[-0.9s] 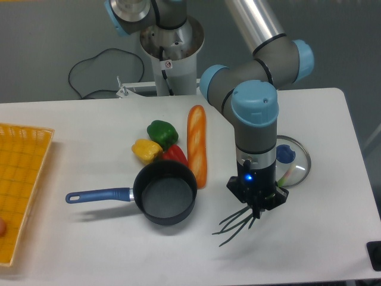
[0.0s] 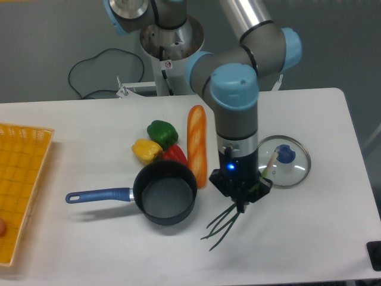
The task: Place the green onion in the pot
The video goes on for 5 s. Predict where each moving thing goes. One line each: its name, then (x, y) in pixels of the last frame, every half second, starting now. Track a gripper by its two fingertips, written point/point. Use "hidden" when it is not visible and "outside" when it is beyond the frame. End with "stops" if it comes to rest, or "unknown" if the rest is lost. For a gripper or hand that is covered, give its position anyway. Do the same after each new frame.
green onion: (239, 205) (206, 203) (175, 203) (157, 205) (146, 215) (139, 223) (135, 228) (132, 230) (132, 230) (135, 243) (121, 270)
gripper: (247, 209)/(245, 209) (214, 208)/(212, 208) (176, 202)/(174, 202) (156, 205)/(155, 205) (145, 214)/(144, 214) (137, 227)/(135, 227) (132, 234)/(130, 233) (127, 239)/(125, 238) (127, 240)/(125, 239) (133, 240)/(120, 236) (139, 233)/(116, 226)

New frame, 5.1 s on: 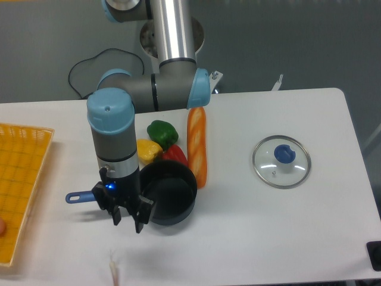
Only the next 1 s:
gripper: (140, 231)/(118, 223) (171, 222)/(146, 215) (197, 213)/(167, 206)

